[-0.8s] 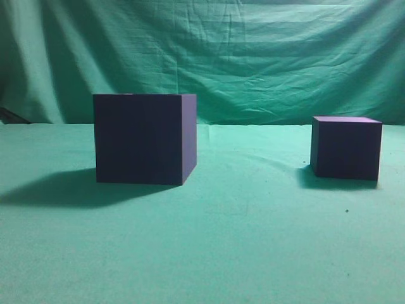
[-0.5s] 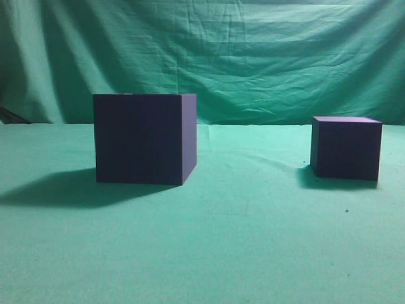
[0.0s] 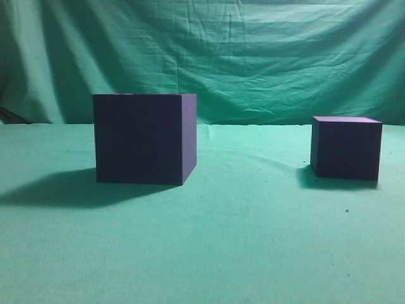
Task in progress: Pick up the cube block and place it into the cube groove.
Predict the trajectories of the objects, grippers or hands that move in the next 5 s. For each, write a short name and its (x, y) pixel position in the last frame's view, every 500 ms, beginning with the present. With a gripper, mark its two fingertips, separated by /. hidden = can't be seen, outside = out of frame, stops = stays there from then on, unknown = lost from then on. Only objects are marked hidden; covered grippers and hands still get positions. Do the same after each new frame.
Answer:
small purple cube: (346, 148) (346, 148) (346, 148) (346, 148) (346, 148) (346, 148) (347, 146) (244, 20) (165, 30) (145, 62) (154, 78)
black gripper: outside outside outside outside (348, 47)/(393, 49) (306, 124)/(388, 121) (315, 135)/(377, 132) outside (152, 18)/(166, 19) (143, 54)/(154, 52) (151, 70)/(161, 68)

